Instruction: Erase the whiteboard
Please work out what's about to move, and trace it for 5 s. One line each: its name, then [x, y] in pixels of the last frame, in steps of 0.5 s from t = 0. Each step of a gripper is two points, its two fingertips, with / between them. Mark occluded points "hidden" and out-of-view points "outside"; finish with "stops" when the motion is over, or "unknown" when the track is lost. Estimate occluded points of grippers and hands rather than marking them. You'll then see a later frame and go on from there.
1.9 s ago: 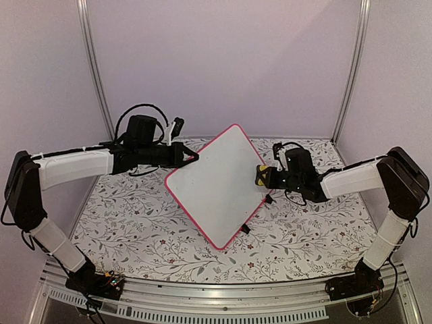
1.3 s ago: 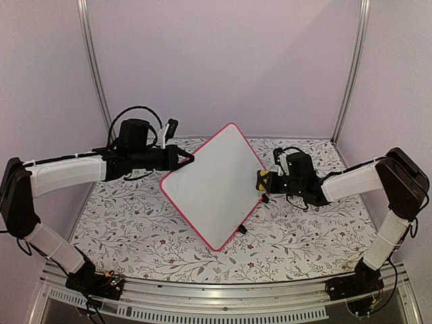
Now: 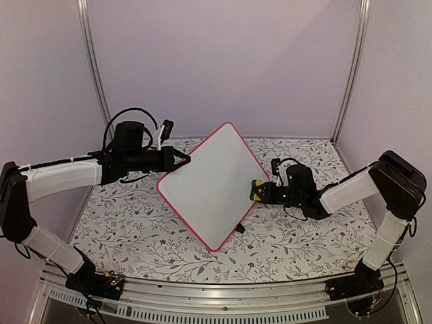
yellow and black eraser: [257, 190] [256, 190] [256, 190] [255, 190] [260, 188] [257, 187] [249, 196] [255, 192] [256, 185] [254, 186] [249, 192]
robot's right gripper: [255, 189]/[259, 190] [254, 184]/[258, 185] [247, 197]/[252, 197] [252, 189]/[257, 190] [257, 186]/[262, 187] [255, 183]/[259, 183] [243, 196]/[248, 196] [251, 191]/[256, 191] [255, 182]/[260, 183] [251, 186]/[255, 186] [246, 192]/[250, 192]

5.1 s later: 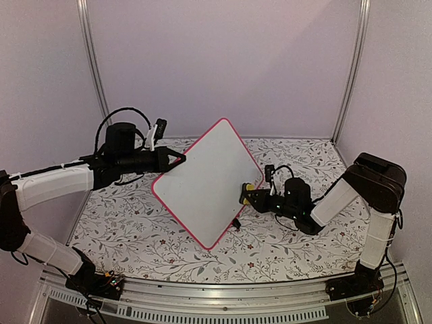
pink-framed whiteboard: [211, 183] [210, 181] [209, 179] [208, 178] stops
yellow and black eraser: [247, 194] [251, 184] [257, 173] [258, 169] [258, 168] [257, 168] [255, 168] [255, 165] [258, 164] [262, 166] [263, 163]
robot's right gripper: [244, 194]/[247, 194] [251, 184]/[255, 184] [258, 168]/[262, 170] [258, 167]/[263, 168] [247, 166]/[251, 167] [238, 163]/[243, 163] [252, 167]/[256, 168] [253, 166]/[257, 168] [254, 161]/[259, 163] [261, 166]/[265, 169] [259, 164]/[263, 166]

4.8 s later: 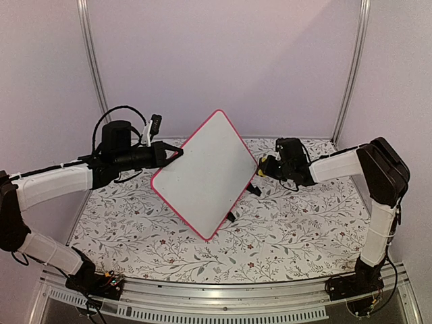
yellow and black eraser: [263, 166] [263, 160] [262, 158] [261, 162] [262, 162] [263, 159] [261, 162] [260, 163] [261, 163] [257, 162] [244, 161]
robot's right gripper: [259, 166]/[264, 168] [259, 156]/[264, 158] [260, 158]/[265, 159] [259, 163]/[264, 164] [260, 159]/[265, 161] [260, 158]/[266, 159] [261, 161]/[266, 162] [253, 164]/[258, 164] [262, 160]/[268, 161] [259, 164]/[265, 165] [240, 161]/[245, 161]

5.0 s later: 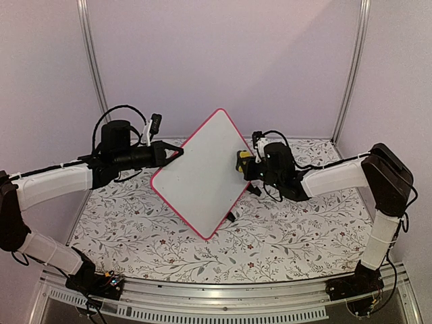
pink-framed whiteboard: [208, 174] [212, 178] [211, 178] [210, 174] [214, 171] [216, 171] [214, 174] stops
yellow and black eraser: [243, 161] [262, 160] [284, 161] [295, 164] [297, 167] hidden hidden hidden [290, 202] stops
robot's left gripper: [182, 151]/[182, 151] [185, 153]/[185, 153] [186, 155]/[186, 155] [184, 147]/[184, 147] [195, 143]/[195, 143] [197, 141]/[202, 140] [186, 134]/[200, 130] [165, 137]/[180, 133] [160, 140]/[175, 137] [153, 143]/[172, 137] [151, 141]/[169, 136]
robot's right gripper: [239, 161]/[245, 161] [253, 162]/[258, 162] [285, 160]/[291, 161] [291, 162]/[296, 164] [294, 163]/[300, 165] [293, 178]/[298, 179] [292, 195]/[298, 196] [283, 196]/[296, 201] [276, 191]/[298, 198] [258, 175]/[280, 169] [254, 186]/[271, 176]

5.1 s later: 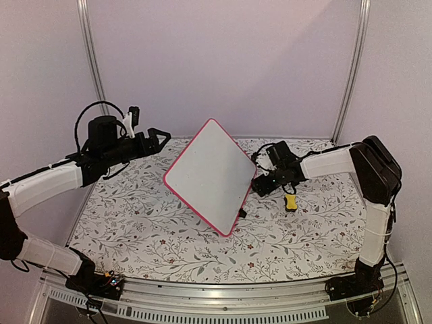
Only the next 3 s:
pink-framed whiteboard: [213, 176] [213, 176] [188, 167] [170, 160] [161, 156] stops
robot's left gripper: [151, 142]/[169, 136] [149, 141]/[166, 134] [123, 127]/[142, 117] [114, 122]/[132, 110] [125, 157]/[140, 149] [176, 212]/[195, 219] [186, 223]/[205, 234]
robot's right gripper: [253, 188]/[270, 178] [251, 187]/[259, 181] [237, 189]/[240, 186] [203, 180]/[206, 178] [205, 195]/[225, 182] [239, 208]/[261, 196] [257, 226]/[276, 215]

